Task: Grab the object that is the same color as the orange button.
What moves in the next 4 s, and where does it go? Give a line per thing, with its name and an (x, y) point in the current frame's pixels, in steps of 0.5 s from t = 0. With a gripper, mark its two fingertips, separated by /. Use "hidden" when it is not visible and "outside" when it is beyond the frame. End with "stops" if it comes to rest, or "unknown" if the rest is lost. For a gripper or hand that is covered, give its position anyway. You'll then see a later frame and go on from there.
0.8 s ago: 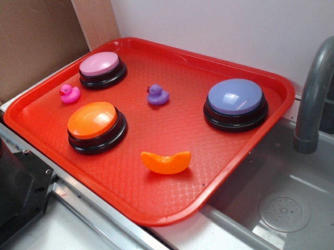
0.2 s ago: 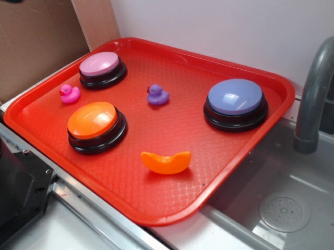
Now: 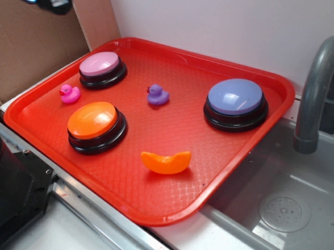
orange fruit slice toy: (166, 163) (166, 163) (166, 163) (166, 163) (166, 163) (166, 162) (142, 128) (95, 79) (22, 30)
robot's right gripper: (36, 4)/(61, 12) (95, 17)/(114, 28) (121, 72)/(133, 99) (139, 123)/(144, 156) (162, 149)/(158, 184) (165, 156)/(165, 182) (158, 156)/(159, 171) (93, 91)/(100, 100) outside/(1, 12)

